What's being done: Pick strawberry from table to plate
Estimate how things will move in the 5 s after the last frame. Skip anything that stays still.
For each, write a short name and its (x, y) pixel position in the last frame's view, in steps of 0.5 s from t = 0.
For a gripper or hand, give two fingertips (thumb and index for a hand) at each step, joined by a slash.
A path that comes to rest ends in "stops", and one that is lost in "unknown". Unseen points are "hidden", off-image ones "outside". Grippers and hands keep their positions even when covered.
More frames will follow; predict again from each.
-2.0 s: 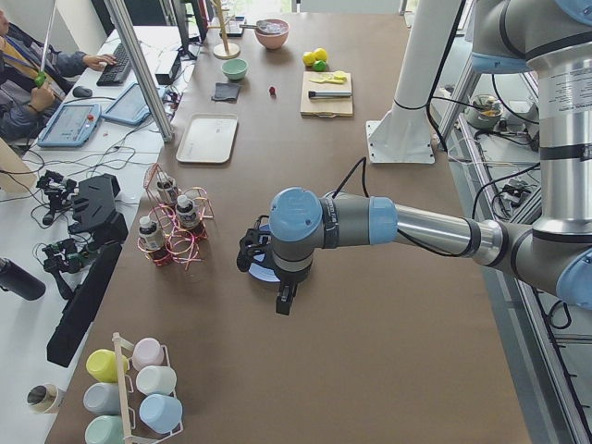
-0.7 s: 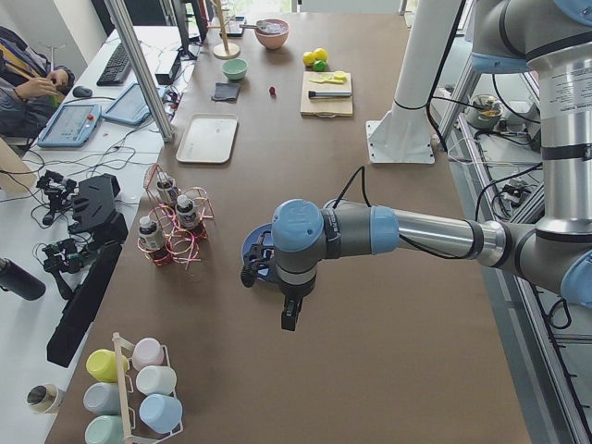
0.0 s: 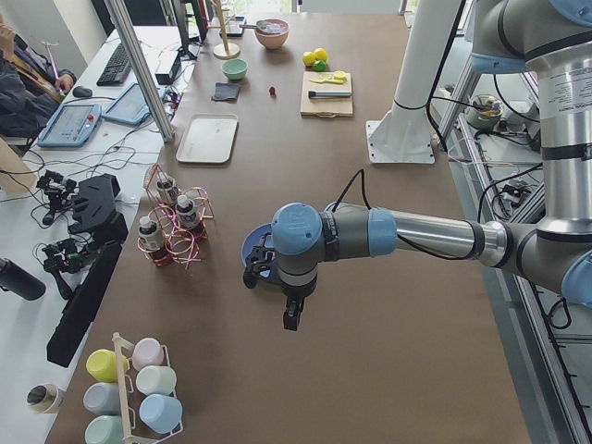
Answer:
blue plate: (276, 253) (276, 253) (276, 253) (276, 253) (276, 253) (276, 253) (276, 253) (274, 244) (268, 213) (263, 182) (271, 164)
human hand (person's right) on the left: (9, 31)/(14, 34) (15, 33)/(20, 38) (17, 36)/(24, 41) (19, 39)/(26, 45) (20, 42)/(28, 48) (14, 42)/(21, 48) (9, 42)/(16, 47) outside outside (50, 72)/(58, 79) (54, 79)/(62, 84)
robot's left gripper: (295, 323)/(303, 288) (292, 323)/(300, 289) (288, 307)/(295, 275) (283, 300)/(288, 272) (268, 293)/(272, 268) (271, 291)/(274, 268) (273, 292)/(275, 275) (274, 283)/(274, 282) (266, 261)/(266, 260) (267, 209)/(266, 208) (276, 174)/(276, 173)
robot's right gripper: (300, 6)/outside (301, 7)/outside (302, 8)/(298, 1) (302, 10)/(298, 4) (304, 12)/(300, 7) (305, 15)/(301, 10) (305, 18)/(302, 13) (305, 19)/(303, 15) (306, 19)/(305, 18) (303, 18)/(301, 16) (299, 21)/(296, 16)

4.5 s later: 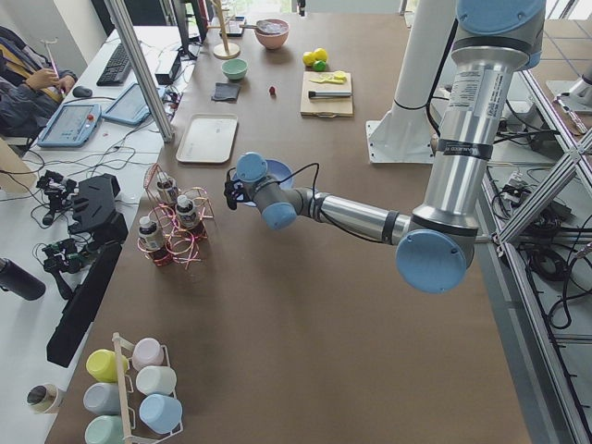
blue plate: (263, 182) (271, 164) (280, 146) (285, 137) stops
human hand (person's right) on the left: (50, 72)/(58, 79) (54, 79)/(62, 84) (59, 85)/(66, 89) stops
robot's left gripper: (267, 209)/(266, 208) (276, 174)/(276, 173) (286, 156)/(286, 156) (296, 155)/(295, 154) (297, 157)/(295, 154) (299, 161)/(292, 146) (297, 161)/(290, 145) (296, 160)/(288, 143) (297, 162)/(289, 145) (296, 163)/(289, 146) (296, 167)/(289, 151)
robot's right gripper: (303, 18)/(301, 16) (299, 21)/(296, 16) (299, 27)/(294, 23) (295, 39)/(289, 33) (292, 48)/(286, 42) (280, 68)/(275, 61) (269, 83)/(266, 76) (272, 88)/(269, 80) (274, 94)/(271, 87) (272, 94)/(270, 90) (271, 88)/(269, 86)

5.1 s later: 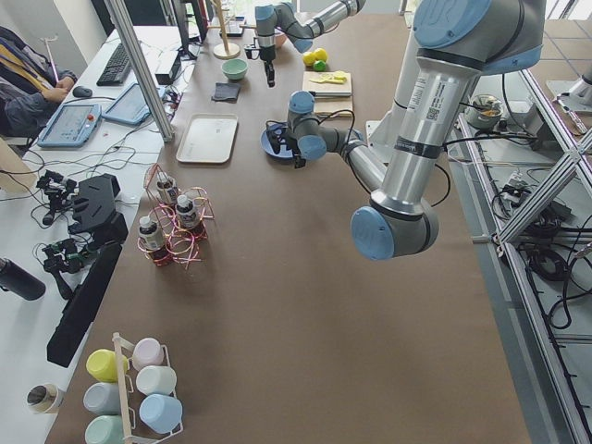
red strawberry: (271, 84) (283, 106) (294, 128) hidden hidden hidden (290, 140) stops
robot's left gripper: (297, 169)/(289, 152) (293, 197)/(288, 177) (285, 225)/(284, 203) (285, 233)/(283, 209) (285, 233)/(283, 209) (284, 230)/(282, 205) (287, 250)/(288, 224) (289, 271)/(293, 243) (286, 291)/(292, 260) (282, 298)/(290, 267) (281, 300)/(289, 269)
robot's right gripper: (271, 88)/(270, 86) (283, 106)/(283, 102) (294, 131)/(294, 127) (291, 143)/(291, 139) (286, 144)/(287, 136) (279, 126)/(282, 115) (277, 72)/(276, 63) (280, 28)/(278, 21) (289, 11)/(286, 5) (294, 7)/(292, 1) (295, 4)/outside

